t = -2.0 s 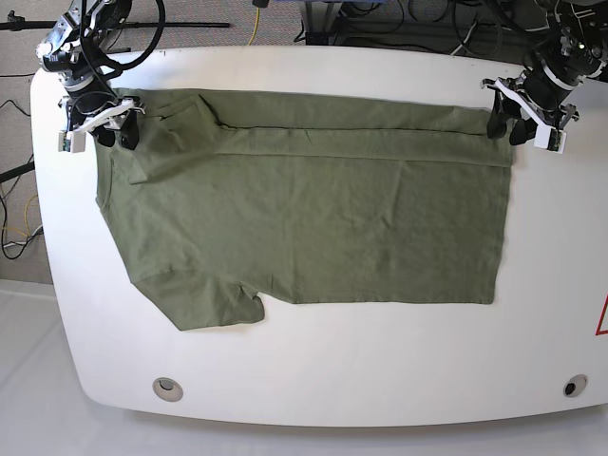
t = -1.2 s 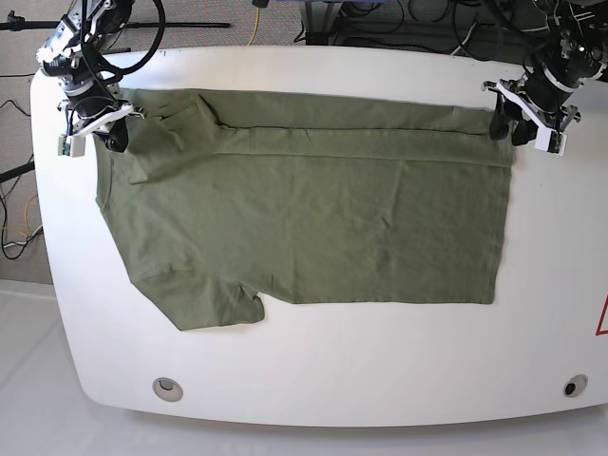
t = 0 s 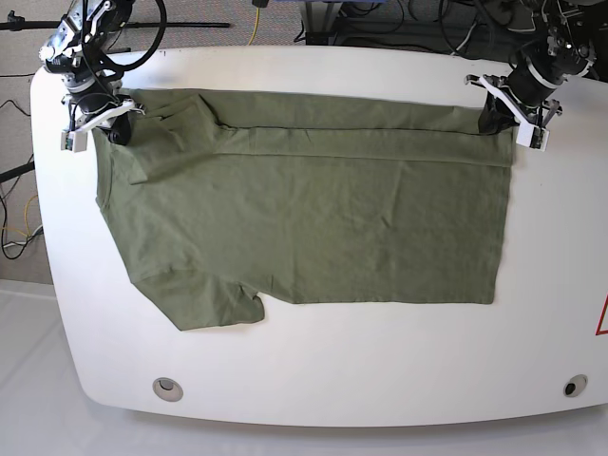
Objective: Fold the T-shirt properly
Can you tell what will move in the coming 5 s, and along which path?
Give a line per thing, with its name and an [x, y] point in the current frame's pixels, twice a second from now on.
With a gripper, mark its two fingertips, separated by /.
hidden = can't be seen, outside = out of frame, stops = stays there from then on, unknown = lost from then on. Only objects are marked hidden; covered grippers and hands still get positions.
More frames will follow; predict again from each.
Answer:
robot's left gripper: [486, 138]/[486, 138] [509, 140]/[487, 134] [504, 131]/[503, 131] [472, 120]/[472, 119] [480, 120]/[474, 118] [476, 126]/[476, 126] [480, 129]/[480, 129] [482, 134]/[481, 134] [479, 130]/[478, 130] [481, 148]/[480, 148] [482, 149]/[481, 149]
robot's right gripper: [124, 144]/[124, 144] [135, 146]/[114, 142] [118, 150]/[116, 150] [145, 148]/[145, 148] [147, 142]/[147, 142] [147, 142]/[147, 142] [150, 143]/[150, 143] [152, 143]/[152, 143] [147, 138]/[147, 138] [142, 152]/[142, 152] [142, 153]/[142, 153]

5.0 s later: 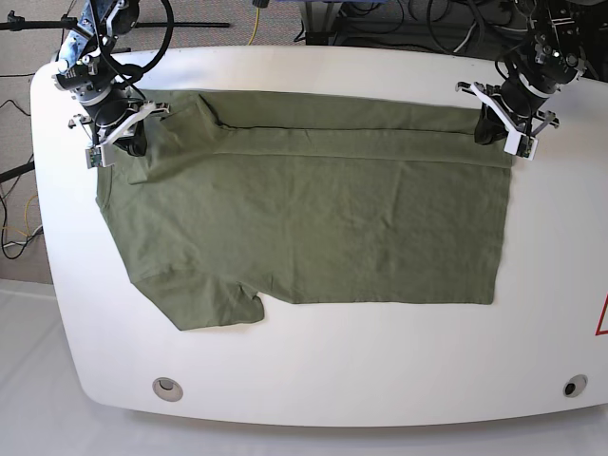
olive green T-shirt: [295, 201] [295, 201] [295, 201] [295, 201] [293, 200] [290, 197] [288, 194] [288, 190] stops
robot's left gripper: [482, 149]/[481, 149] [477, 149]/[476, 149] [487, 165]/[486, 165] [486, 154]/[485, 154] [479, 142]/[479, 141] [472, 143]/[471, 143] [471, 139]/[471, 139] [481, 145]/[481, 145] [487, 157]/[486, 156] [505, 150]/[504, 150] [509, 138]/[508, 137]
robot's right gripper: [142, 153]/[142, 153] [152, 161]/[151, 161] [163, 172]/[163, 172] [165, 165]/[165, 165] [163, 156]/[163, 156] [167, 143]/[167, 143] [165, 133]/[165, 133] [160, 143]/[160, 143] [156, 149]/[156, 150] [154, 151]/[154, 151] [154, 143]/[154, 143]

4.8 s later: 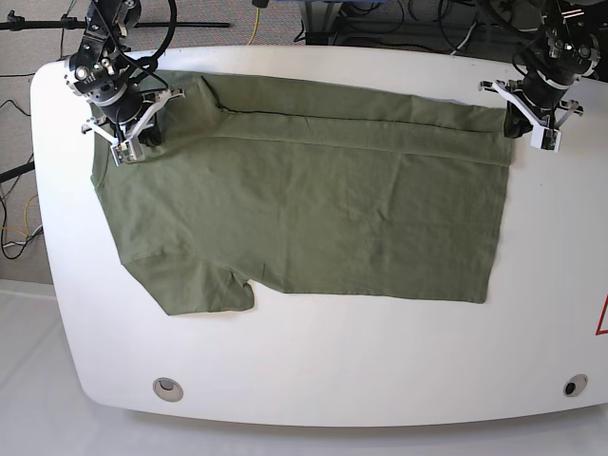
robot's left gripper: [511, 143]/[511, 143] [517, 133]/[517, 133] [502, 125]/[500, 125] [480, 151]/[479, 150] [481, 148]/[480, 148] [489, 150]/[473, 145] [491, 184]/[472, 180] [490, 187]/[473, 183] [495, 180]/[473, 174] [488, 180]/[468, 176] [487, 184]/[467, 179]
robot's right gripper: [155, 146]/[155, 146] [163, 147]/[148, 151] [157, 143]/[141, 147] [149, 191]/[142, 193] [162, 171]/[152, 173] [155, 166]/[144, 169] [142, 175]/[129, 178] [159, 186]/[145, 189] [154, 200]/[140, 204] [142, 199]/[127, 202] [147, 203]/[133, 205]

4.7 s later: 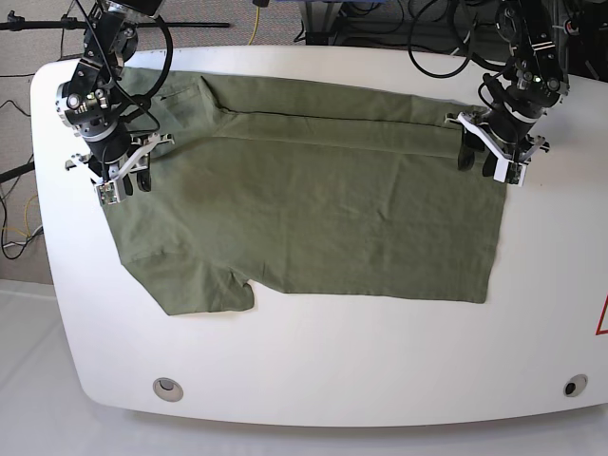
robot's left gripper: [485, 180]/[465, 176] [489, 191]/[469, 186] [496, 193]/[475, 188] [494, 194]/[473, 189] [487, 194]/[466, 189] [494, 198]/[467, 192] [495, 195]/[470, 188] [495, 210]/[469, 204] [495, 203]/[470, 197] stops
robot's right gripper: [145, 191]/[130, 193] [153, 216]/[139, 218] [147, 234]/[134, 236] [133, 241]/[119, 242] [131, 233]/[117, 234] [136, 228]/[123, 229] [129, 222]/[115, 224] [144, 241]/[130, 243] [142, 237]/[129, 239] [146, 237]/[133, 238] [154, 203]/[142, 205]

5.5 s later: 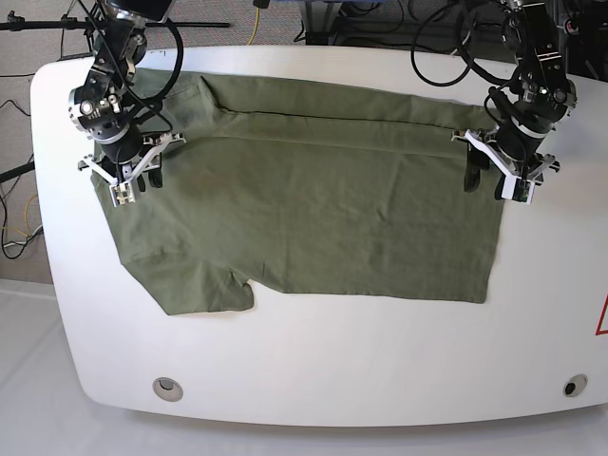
robot's left gripper: [496, 203]/[471, 196] [504, 217]/[479, 211] [545, 229]/[520, 227] [597, 249]/[573, 250] [597, 246]/[572, 247] [598, 237]/[573, 238] [596, 248]/[572, 250] [591, 277]/[570, 281] [554, 300]/[529, 302] [535, 286]/[500, 292] [514, 284]/[481, 290]
robot's right gripper: [158, 187]/[145, 189] [157, 203]/[145, 205] [163, 198]/[150, 200] [126, 260]/[112, 261] [136, 284]/[105, 282] [153, 269]/[123, 266] [141, 260]/[139, 260] [146, 258]/[145, 258] [153, 260]/[152, 260] stops

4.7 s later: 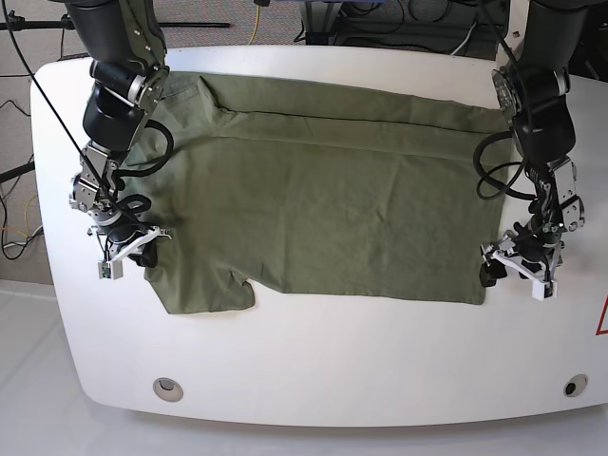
olive green T-shirt: [294, 189] [294, 189] [294, 189] [294, 189] [297, 191] [307, 195] [307, 192] [307, 188] [310, 173] [309, 158] [316, 151]
robot's left gripper: [524, 285]/[491, 290] [503, 286]/[470, 292] [487, 290]/[453, 293] [478, 288]/[462, 290] [473, 287]/[472, 287] [479, 298]/[479, 298] [486, 296]/[485, 296] [489, 287]/[488, 287] [488, 265]/[487, 265] [516, 252]/[515, 252] [532, 241]/[532, 240]
robot's right gripper: [154, 256]/[152, 256] [154, 256]/[152, 256] [154, 256]/[152, 256] [154, 256]/[152, 256] [153, 257]/[151, 257] [158, 254]/[156, 254] [151, 259]/[149, 259] [145, 243]/[142, 243] [135, 225]/[133, 225] [132, 204]/[130, 205] [116, 184]/[114, 185]

